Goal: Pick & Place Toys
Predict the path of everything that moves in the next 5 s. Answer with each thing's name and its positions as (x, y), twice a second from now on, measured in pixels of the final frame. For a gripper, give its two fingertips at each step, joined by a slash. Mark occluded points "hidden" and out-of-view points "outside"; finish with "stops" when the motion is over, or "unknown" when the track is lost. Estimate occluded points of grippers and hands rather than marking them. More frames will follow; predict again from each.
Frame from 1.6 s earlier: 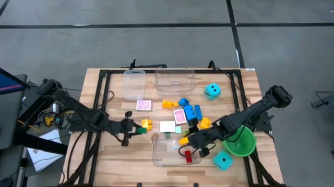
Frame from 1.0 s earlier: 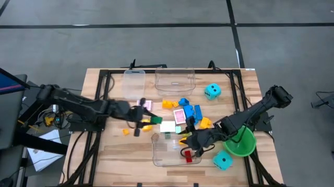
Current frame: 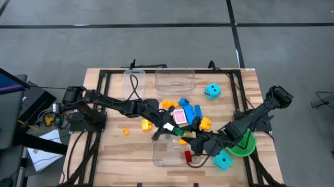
green toy brick: (178, 132) (178, 133) (178, 133) (180, 134) (185, 135) (192, 145) (194, 147) stops
robot's left gripper: (180, 130)/(178, 135) (180, 130)/(178, 135) (180, 130)/(177, 136) (181, 127)/(177, 134) (170, 125)/(166, 132) (169, 128)/(165, 136) stops
robot's right gripper: (181, 137)/(180, 128) (179, 136)/(179, 127) (179, 135)/(179, 131) (179, 135)/(179, 131) (184, 135)/(183, 131) (191, 148)/(190, 145) (192, 148)/(190, 144) (192, 148)/(190, 144) (192, 148)/(190, 143) (192, 147)/(189, 141) (191, 126)/(191, 119)

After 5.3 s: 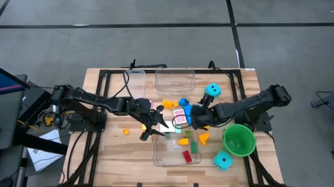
robot's right gripper: (195, 110)/(198, 102) (201, 100)/(205, 92) (210, 88)/(217, 83) (210, 87)/(216, 84) (209, 88)/(216, 84) (208, 89)/(215, 85) (209, 88)/(215, 85) (208, 87)/(215, 84) (209, 84)/(216, 81) (207, 85)/(218, 82) (209, 85)/(221, 82)

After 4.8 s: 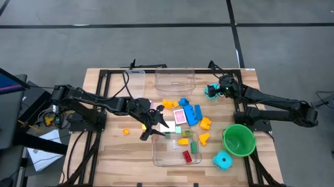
robot's right gripper: (208, 85)/(219, 82) (209, 88)/(220, 84) (209, 89)/(221, 85) (210, 90)/(221, 86) (209, 91)/(220, 86) stops

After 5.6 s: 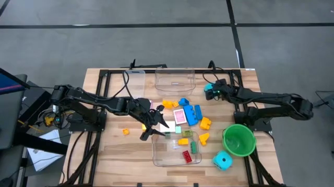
teal foam die: (211, 90) (200, 83) (189, 77) (181, 77) (180, 78) (180, 79) (182, 81) (185, 81) stops
robot's right gripper: (209, 90)/(219, 87) (202, 85)/(211, 81) (186, 77)/(195, 73) (179, 79)/(188, 74) (178, 79)/(187, 74) (178, 80)/(188, 75) (179, 80)/(190, 75) (180, 80)/(190, 76) (184, 85)/(194, 79) (186, 91)/(195, 84) (189, 112)/(195, 102)

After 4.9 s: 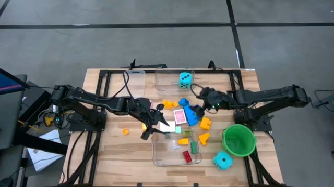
robot's left gripper: (169, 126)/(166, 133) (170, 126)/(166, 133) (170, 126)/(166, 133) (170, 126)/(166, 133) (170, 126)/(166, 133) (170, 126)/(166, 133) (167, 133)/(164, 140) stops
robot's right gripper: (189, 107)/(196, 98) (194, 132)/(196, 118) (199, 147)/(196, 131) (199, 149)/(194, 134) (215, 168)/(202, 149) outside/(205, 171) outside/(198, 179) (211, 186)/(206, 167) (212, 182)/(208, 164) (216, 183)/(209, 166) (218, 184)/(207, 169)

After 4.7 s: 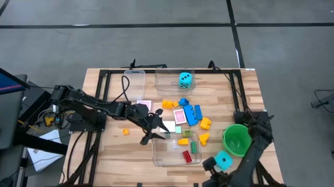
robot's right gripper: (216, 183)/(207, 167) (218, 182)/(208, 168) (228, 171)/(218, 157) (227, 168)/(217, 156) (225, 168)/(215, 156) (226, 168)/(217, 155) (223, 171)/(215, 157) (224, 169)/(216, 155) (223, 168)/(216, 154) (225, 172)/(218, 156) (225, 173)/(218, 158)

